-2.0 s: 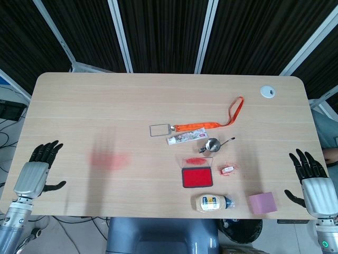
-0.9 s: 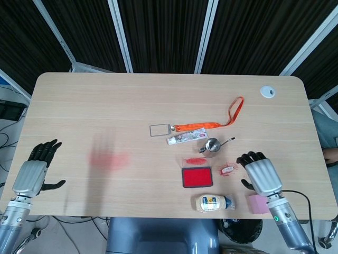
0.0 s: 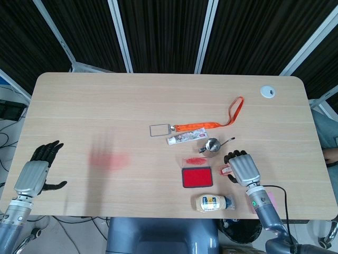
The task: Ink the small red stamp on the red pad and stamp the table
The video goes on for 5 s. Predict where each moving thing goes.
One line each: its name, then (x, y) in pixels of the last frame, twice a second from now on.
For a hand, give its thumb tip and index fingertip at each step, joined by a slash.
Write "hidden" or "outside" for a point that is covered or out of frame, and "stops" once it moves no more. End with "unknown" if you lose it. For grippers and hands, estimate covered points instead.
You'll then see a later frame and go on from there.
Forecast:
small red and white stamp: (227, 170) (227, 170) (227, 170) (227, 170) (227, 171) (227, 171) (228, 171) (224, 173) (211, 179) (201, 179) (200, 177)
right robot hand: (228, 175)/(226, 163) (228, 174)/(226, 164) (228, 174)/(226, 165) (227, 174)/(226, 166) (226, 174)/(225, 168) (225, 174)/(225, 168) (224, 174)/(225, 168) (221, 175)/(221, 169) (207, 181)/(207, 175) (198, 182)/(198, 176) (197, 180)/(197, 173)

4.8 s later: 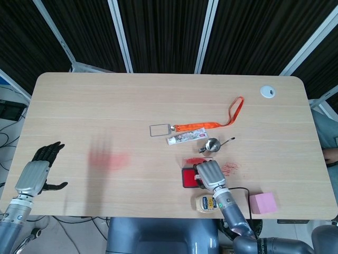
small red and white stamp: (200, 177) (200, 177) (198, 176) (196, 177) (196, 177) (195, 177) (207, 171) (218, 171) (226, 171) stops
right robot hand: (197, 180)/(197, 174) (197, 179)/(197, 173) (194, 179)/(194, 173) (193, 179)/(193, 173) (192, 179)/(192, 174) (191, 180)/(192, 174) (204, 174)/(204, 168) (215, 173)/(215, 167) (222, 174)/(223, 167) stops

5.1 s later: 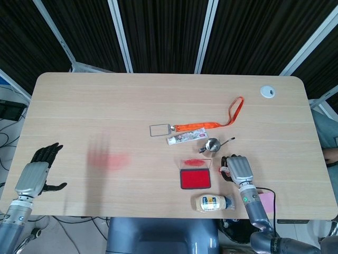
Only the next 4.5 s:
right robot hand: (222, 172)/(223, 166) (222, 172)/(223, 166) (222, 172)/(223, 166) (223, 173)/(224, 167) (223, 173)/(224, 167) (223, 173)/(224, 167) (224, 173)/(223, 163) (226, 177)/(222, 154) (226, 175)/(223, 144) (257, 178)/(254, 143)

